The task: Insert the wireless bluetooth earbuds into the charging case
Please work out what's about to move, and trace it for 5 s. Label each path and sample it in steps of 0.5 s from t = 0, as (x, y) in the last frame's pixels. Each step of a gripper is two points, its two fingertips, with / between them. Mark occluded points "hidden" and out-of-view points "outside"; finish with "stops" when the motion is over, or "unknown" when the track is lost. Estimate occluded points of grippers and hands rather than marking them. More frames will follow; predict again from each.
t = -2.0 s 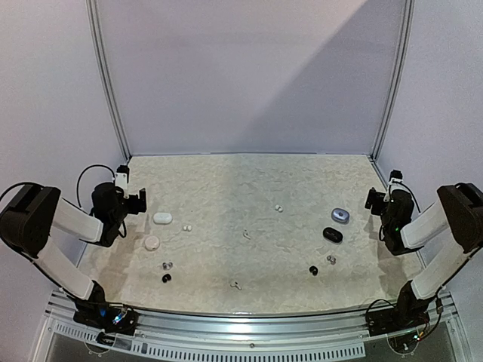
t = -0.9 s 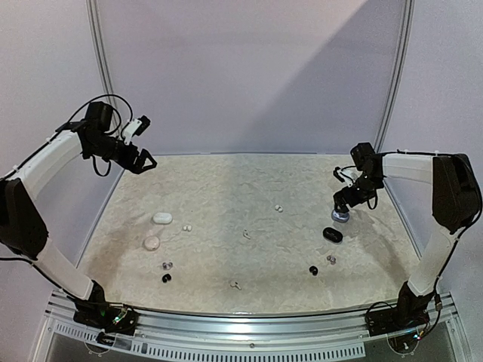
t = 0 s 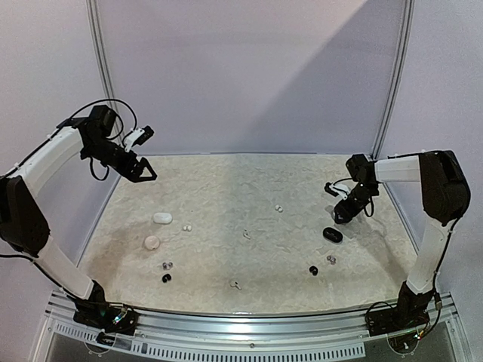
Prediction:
blue-purple charging case: (340, 216) (333, 204) hidden (178, 187) (176, 182) hidden hidden (174, 201) (177, 199) (180, 196) (203, 195)
robot's left gripper: (141, 168)/(156, 177) (130, 154)/(146, 163) (131, 152)/(143, 171) (168, 175)/(170, 187) (175, 188)/(175, 190) (171, 187)/(172, 193) (173, 197)/(172, 207) (173, 200)/(172, 211) (178, 202)/(177, 215) (174, 202)/(173, 219) (166, 247)/(163, 261)
robot's right gripper: (337, 221)/(345, 214) (331, 211)/(338, 201) (224, 170)/(231, 150) (178, 199)/(181, 179) (177, 195)/(180, 174) (180, 216)/(187, 172) (178, 211)/(186, 175) (181, 213)/(182, 202) (183, 211)/(184, 199) (187, 207)/(188, 196) (209, 210)/(213, 201)

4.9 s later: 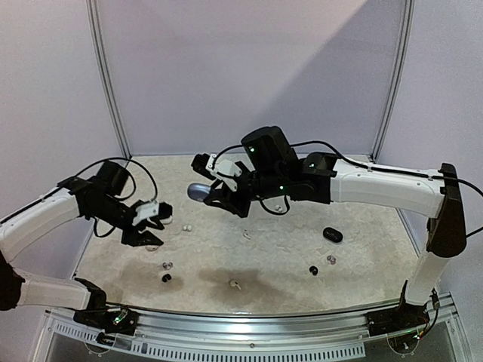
blue-purple charging case: (200, 192) (213, 204) (218, 200) (219, 200) (219, 199) (220, 199) (220, 199) (220, 199) (220, 200) (222, 198) (247, 201)
silver-purple earbud: (168, 265) (168, 265) (168, 265) (168, 265) (164, 264) (164, 264) (165, 265) (164, 264) (162, 263) (165, 256) (192, 255)
robot's left gripper: (163, 229)/(162, 244) (168, 254)/(165, 268) (168, 259)/(167, 267) (169, 264)/(169, 264) (166, 264)/(166, 265) (164, 263)/(164, 268) (168, 260)/(167, 267) (163, 259)/(162, 267) (159, 260)/(158, 266) (158, 260)/(158, 265) (190, 250)/(190, 255)
robot's right gripper: (204, 203)/(208, 193) (219, 214)/(222, 205) (223, 209)/(226, 200) (224, 209)/(227, 200) (224, 209)/(228, 200) (224, 208)/(228, 199) (224, 208)/(228, 200) (224, 208)/(228, 200) (225, 209)/(228, 200) (226, 210)/(229, 201) (250, 209)/(254, 201)

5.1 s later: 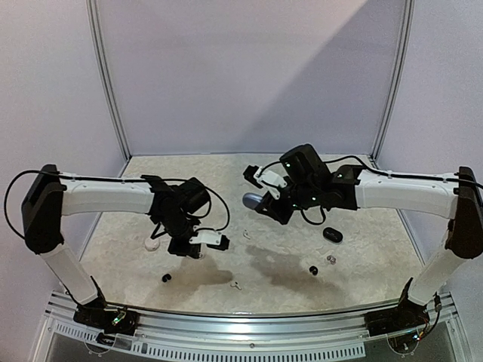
blue-purple charging case: (254, 201) (284, 201) (284, 203) (282, 203) (281, 205) (269, 201) (226, 203) (198, 208) (195, 210) stops
silver-purple earbud: (199, 256) (232, 268) (233, 270) stops
robot's left gripper: (198, 252)/(197, 257) (230, 265)/(230, 270) (232, 267)/(231, 274) (232, 265)/(229, 277) (232, 264)/(227, 281) (218, 250)/(210, 270) (192, 205)/(190, 226) (192, 213)/(188, 230) (193, 214)/(192, 222) stops
robot's right gripper: (256, 210)/(261, 203) (286, 211)/(292, 204) (287, 212)/(292, 205) (285, 213)/(291, 205) (284, 215)/(289, 208) (279, 204)/(284, 196) (231, 194)/(235, 185) (205, 219)/(207, 210) (202, 220)/(204, 211) (201, 222)/(203, 212) (198, 224)/(203, 204)

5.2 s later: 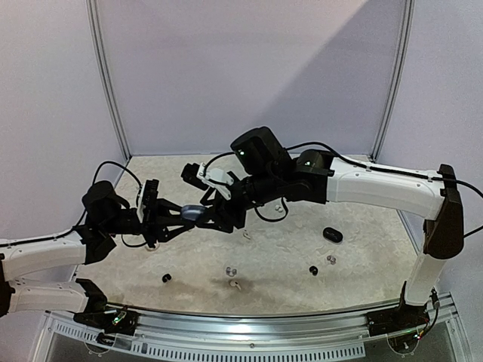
blue-purple charging case: (194, 213) (195, 220) (197, 222) (198, 223) (199, 222) (187, 210) (183, 208) stops
robot's left gripper: (194, 215)/(193, 224) (195, 220)/(195, 230) (196, 226)/(195, 236) (197, 227)/(196, 236) (195, 228)/(196, 234) (184, 215)/(187, 221) stops
robot's right gripper: (196, 224)/(202, 203) (198, 229)/(203, 208) (199, 221)/(205, 202) (201, 216)/(207, 198) (202, 205)/(214, 181) (213, 246)/(222, 229) (228, 275)/(234, 259) (225, 269)/(230, 257) (225, 273)/(228, 264) (228, 273)/(230, 267) (230, 267)/(231, 267)

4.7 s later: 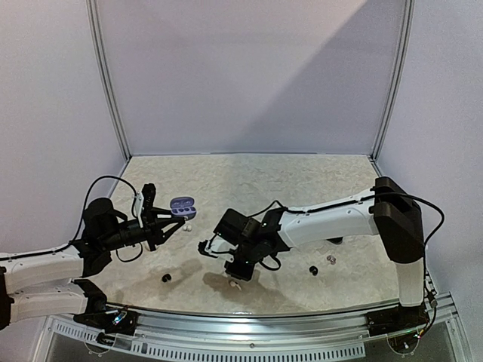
blue-purple charging case: (183, 209) (184, 211) (188, 218) (193, 227) stops
silver-purple earbud: (230, 272) (234, 254) (242, 169) (203, 211) (187, 229) stops
robot's left gripper: (180, 214)/(183, 220) (181, 216)/(184, 222) (186, 224)/(188, 231) (191, 232)/(191, 241) (194, 236)/(193, 245) (194, 235)/(194, 244) (194, 233)/(194, 243) (194, 231)/(194, 240) stops
robot's right gripper: (230, 271)/(231, 268) (236, 261)/(236, 260) (234, 162)/(235, 162) (182, 219)/(182, 218) (188, 229)/(188, 228) (190, 231)/(190, 230) (190, 233)/(190, 225) (189, 231)/(191, 214) (187, 212)/(188, 204) (186, 226)/(186, 222) (186, 226)/(186, 225)

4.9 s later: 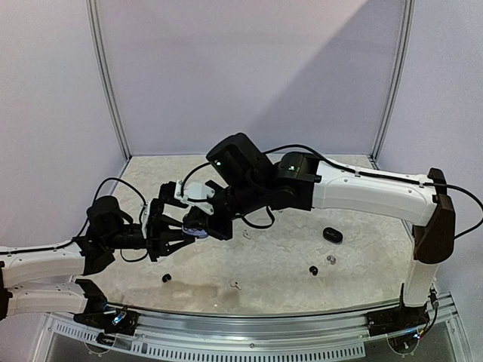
robot's right gripper: (186, 226)/(186, 224) (185, 229)/(185, 228) (183, 232)/(183, 228) (186, 210)/(187, 203) (189, 224)/(190, 216) (190, 224)/(191, 216) (191, 223)/(192, 212) (185, 226)/(186, 220) (188, 229)/(188, 226) stops

